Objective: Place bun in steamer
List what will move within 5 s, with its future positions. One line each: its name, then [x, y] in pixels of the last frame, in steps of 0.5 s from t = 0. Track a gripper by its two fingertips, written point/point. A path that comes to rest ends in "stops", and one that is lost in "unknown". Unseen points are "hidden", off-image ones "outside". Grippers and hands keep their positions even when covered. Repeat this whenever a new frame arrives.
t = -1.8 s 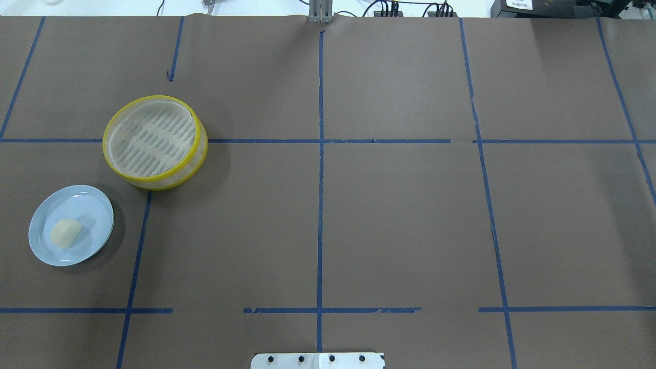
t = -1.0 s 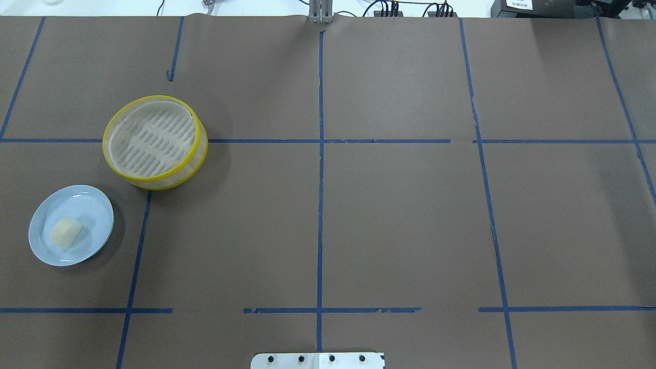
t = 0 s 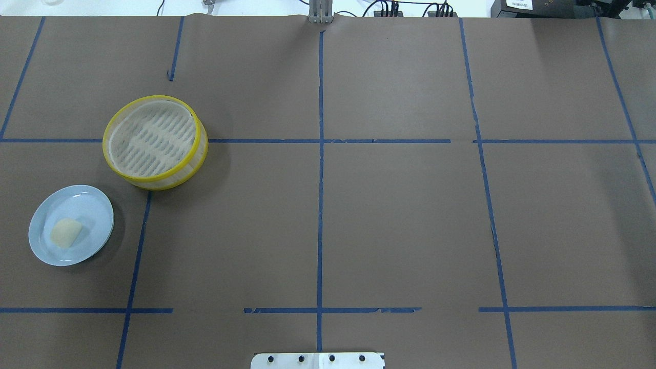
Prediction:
white bun: [66, 233] [66, 233] [66, 233] [66, 233] [66, 233] [66, 233] [66, 233] [66, 233] [66, 233] [66, 232] [74, 214]
black gripper: outside [54, 210]/[58, 203] [63, 220]/[68, 213] [72, 231]/[77, 224] [75, 237]/[81, 229] [76, 240]/[81, 232] [75, 244]/[82, 236] [75, 247]/[81, 239] [74, 246]/[80, 238] [73, 245]/[79, 237] [78, 223]/[86, 217]

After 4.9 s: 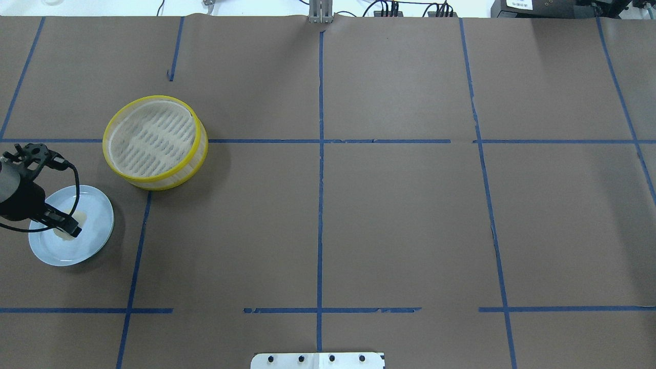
white bun: [70, 225] [93, 170] [123, 144] [144, 140] [148, 146] stops
black gripper: [75, 236]/[81, 229] [89, 172]/[105, 173] [113, 147]/[134, 149] [132, 142]/[154, 145] [137, 148]/[158, 151] [137, 148]/[159, 151] [138, 147]/[161, 150] [140, 150]/[163, 151] [138, 149]/[165, 149] [90, 112]/[127, 111] [49, 81]/[94, 79]

